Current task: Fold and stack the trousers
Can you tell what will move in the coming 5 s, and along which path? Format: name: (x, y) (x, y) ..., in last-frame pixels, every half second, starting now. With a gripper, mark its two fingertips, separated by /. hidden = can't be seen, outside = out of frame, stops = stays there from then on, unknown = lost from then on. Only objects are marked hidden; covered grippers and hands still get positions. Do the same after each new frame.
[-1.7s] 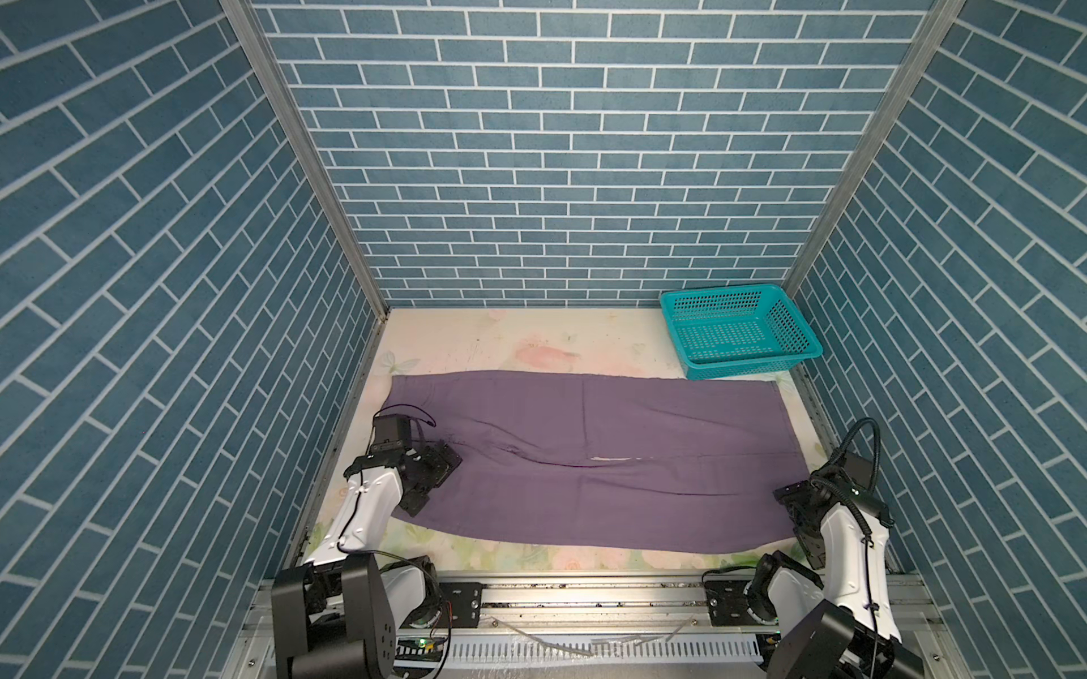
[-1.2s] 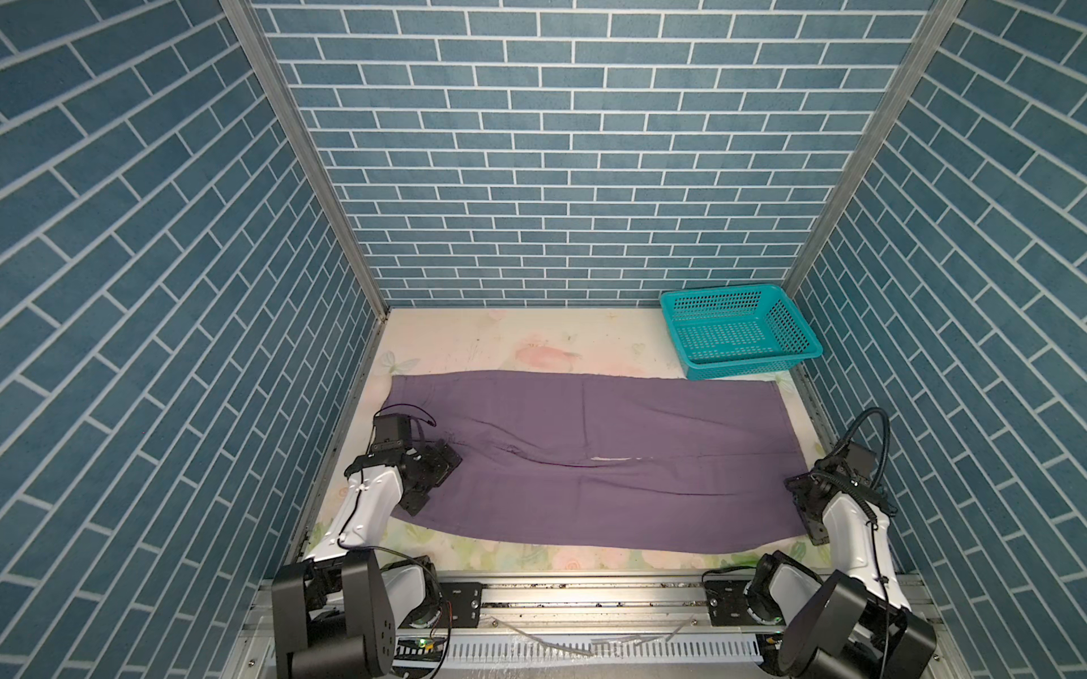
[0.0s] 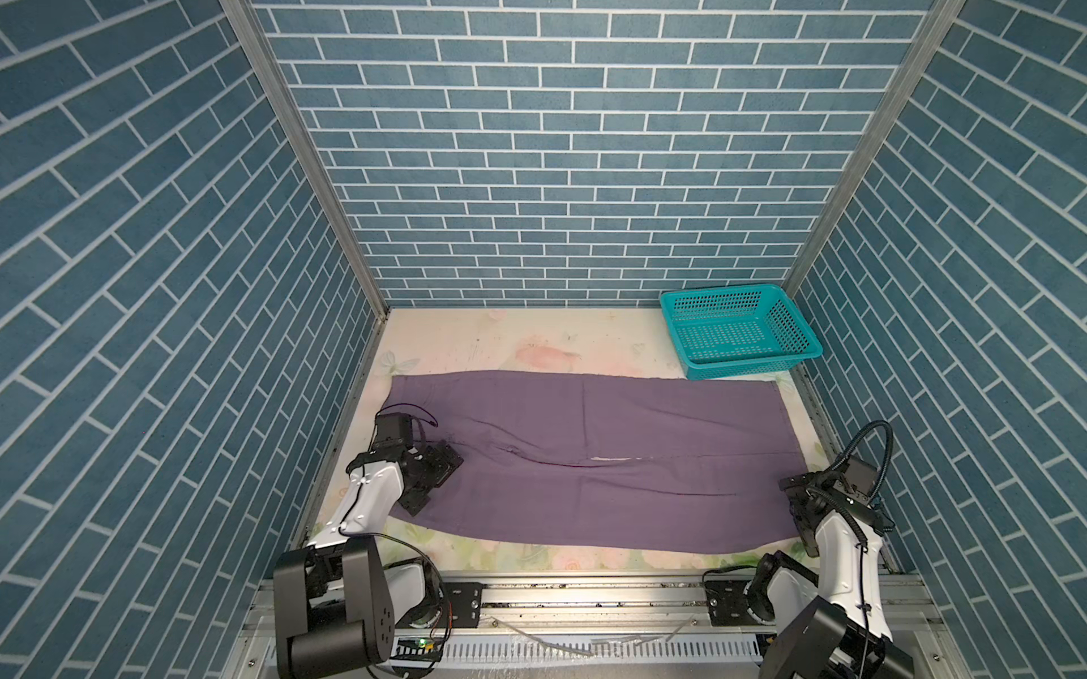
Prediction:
left gripper: (457, 458)/(413, 511) (457, 457)/(413, 510) (456, 455)/(412, 508) (455, 454)/(410, 508) (455, 455)/(409, 509) (455, 453)/(409, 506) (456, 453)/(410, 505) (451, 457)/(404, 512) (430, 474)/(388, 534) (409, 493)/(383, 533) (390, 495)/(381, 505)
right gripper: (783, 484)/(810, 552) (784, 470)/(807, 530) (791, 446)/(815, 504) (797, 444)/(822, 499) (800, 460)/(825, 509) (790, 492)/(814, 543) (792, 495)/(813, 549) (795, 490)/(808, 526) (799, 484)/(806, 501) (801, 476)/(807, 488) (804, 467)/(809, 478)

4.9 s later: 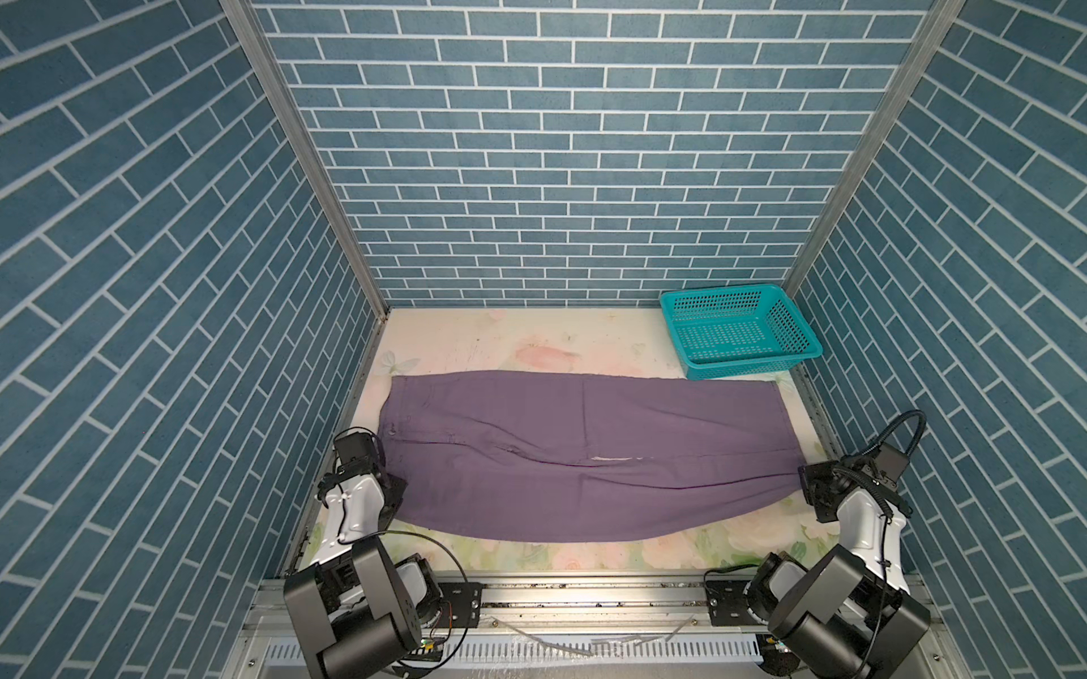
purple trousers: (589, 453) (586, 431) (582, 437) stops
left gripper: (394, 506)/(386, 516) (372, 453)/(365, 462) (368, 447)/(361, 456) (360, 440)/(353, 448) (375, 418)/(369, 426) (391, 406)/(376, 423) (407, 394)/(384, 420) (411, 378)/(388, 407) (420, 385)/(395, 415) (441, 425)/(409, 456) (444, 428)/(411, 458)
right gripper: (802, 470)/(807, 480) (815, 457)/(819, 467) (823, 443)/(826, 453) (824, 436)/(827, 446) (800, 419)/(805, 429) (787, 406)/(797, 425) (774, 392)/(789, 421) (776, 379)/(796, 412) (776, 386)/(801, 419) (763, 413)/(793, 444) (765, 393)/(792, 422)

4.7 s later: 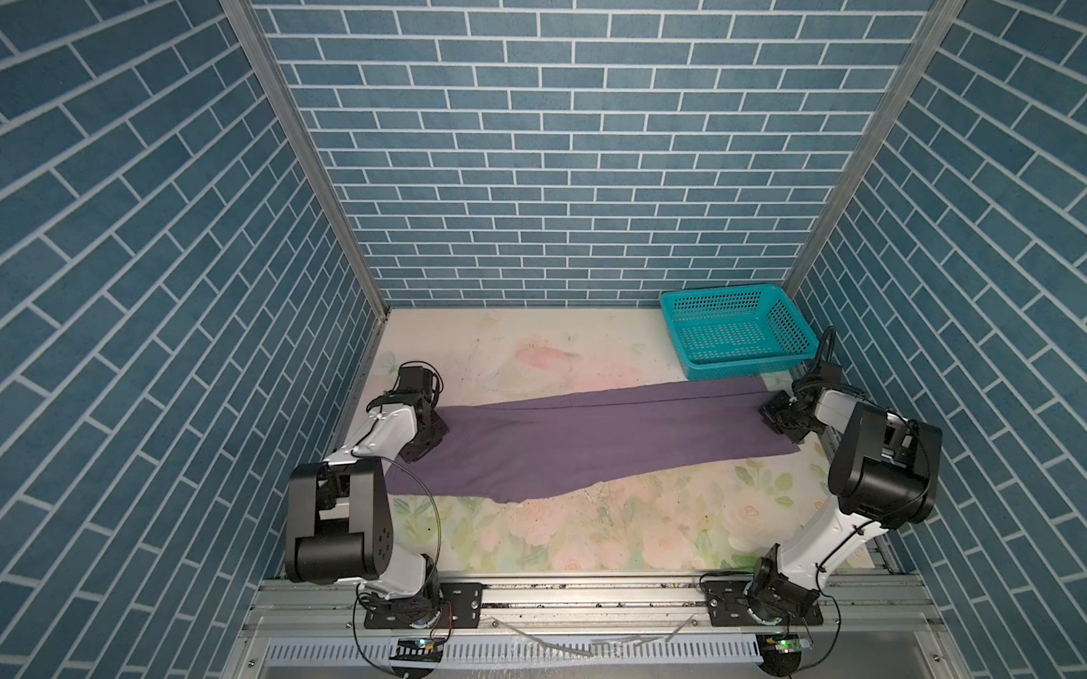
left gripper: (443, 429)/(411, 458) (444, 427)/(411, 457) (443, 427)/(409, 457) (444, 443)/(409, 475) (445, 451)/(410, 484) (444, 444)/(411, 476) (450, 437)/(419, 466) (496, 423)/(460, 444) (513, 391)/(480, 409) (578, 406)/(544, 413) (651, 435)/(613, 432)
right gripper: (763, 409)/(793, 440) (766, 385)/(791, 413) (767, 372)/(791, 399) (762, 397)/(789, 427) (758, 416)/(787, 447) (755, 422)/(784, 454) (750, 425)/(778, 456) (732, 403)/(759, 430) (737, 390)/(765, 418) (761, 428)/(793, 461) (761, 459)/(790, 497)

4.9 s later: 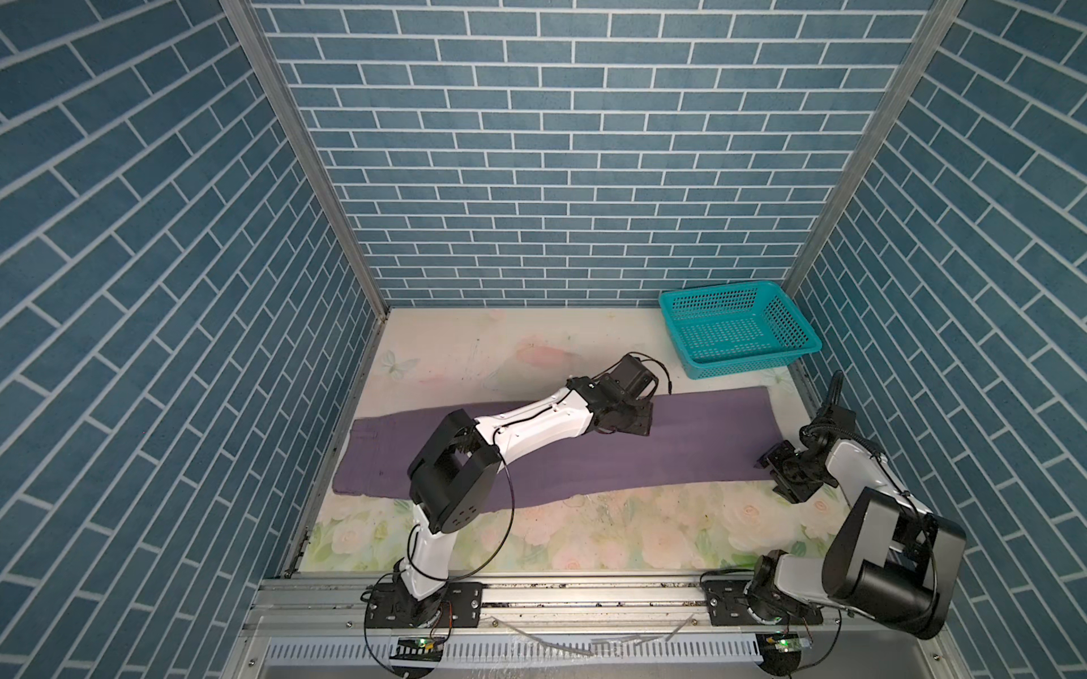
purple trousers: (559, 448) (559, 448) (555, 446) (544, 449) (532, 451) (521, 453) stops
left gripper: (647, 431)/(610, 429) (673, 457)/(634, 448) (678, 453)/(637, 446) (642, 444)/(603, 443) (607, 435)/(569, 440) (557, 426)/(519, 440) (533, 430)/(496, 446) (554, 430)/(514, 441) (594, 431)/(552, 433) (641, 455)/(611, 442) (637, 465)/(621, 455)
right gripper: (761, 460)/(790, 499) (763, 453)/(788, 487) (763, 445)/(774, 462) (734, 423)/(743, 438) (706, 402)/(711, 414) (640, 421)/(645, 433) (596, 456)/(605, 473) (606, 451)/(622, 473) (639, 437)/(655, 461) (678, 449)/(690, 470) (674, 461)/(696, 480)

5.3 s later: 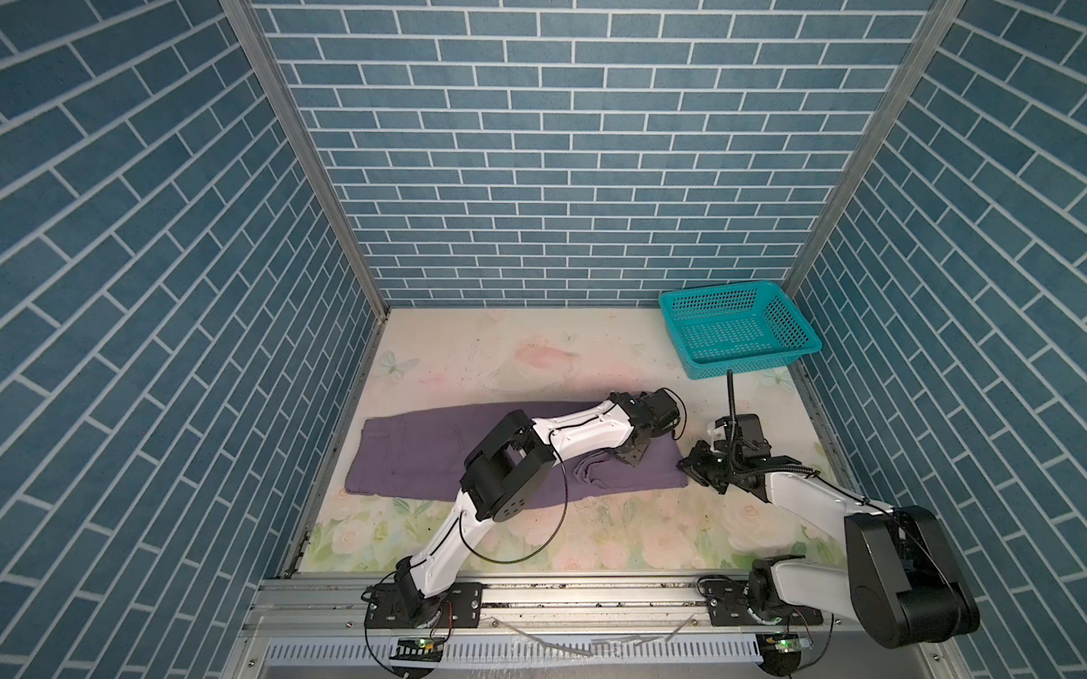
purple trousers: (516, 452) (516, 452) (517, 452) (518, 452) (517, 452) (515, 452) (510, 452) (508, 453) (509, 454) (520, 457) (565, 457)
left gripper: (634, 462)/(625, 457) (588, 442)/(580, 441) (563, 431)/(556, 433) (567, 432)/(560, 434) (568, 429)/(561, 431) (559, 427)/(553, 429) (541, 427)/(524, 431) (532, 423)/(498, 431) (493, 418)/(455, 434) (472, 422)/(435, 442) (474, 426)/(437, 448)
right gripper: (679, 465)/(700, 484) (679, 465)/(700, 484) (680, 466)/(700, 484) (681, 467)/(701, 485) (678, 459)/(699, 478) (672, 444)/(694, 463) (663, 442)/(686, 460) (649, 436)/(674, 455) (637, 426)/(656, 442) (648, 435)/(658, 444) (694, 433)/(702, 441)

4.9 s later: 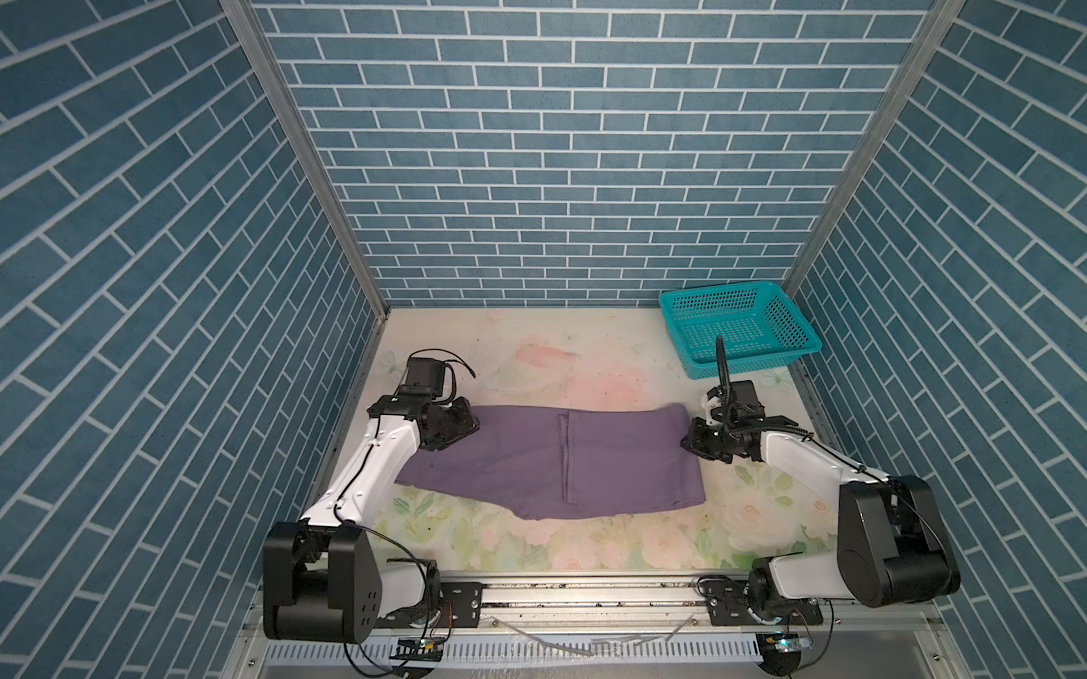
purple trousers: (554, 460) (611, 445) (642, 440) (613, 441) (596, 441) (588, 445) stops
left gripper: (474, 426)/(437, 448) (476, 426)/(437, 450) (476, 416)/(435, 446) (469, 414)/(433, 443) (467, 418)/(433, 445) (467, 419)/(433, 446) (476, 419)/(439, 448) (504, 423)/(475, 447) (530, 428)/(500, 446) (545, 432)/(514, 445) (537, 435)/(508, 446)
right gripper: (683, 440)/(691, 448) (737, 404)/(746, 412) (739, 384)/(746, 392) (659, 372)/(666, 380) (615, 370)/(622, 379) (572, 387)/(579, 394) (543, 391)/(562, 399) (576, 392)/(600, 402) (615, 397)/(635, 411) (642, 401)/(659, 420) (640, 404)/(657, 423)

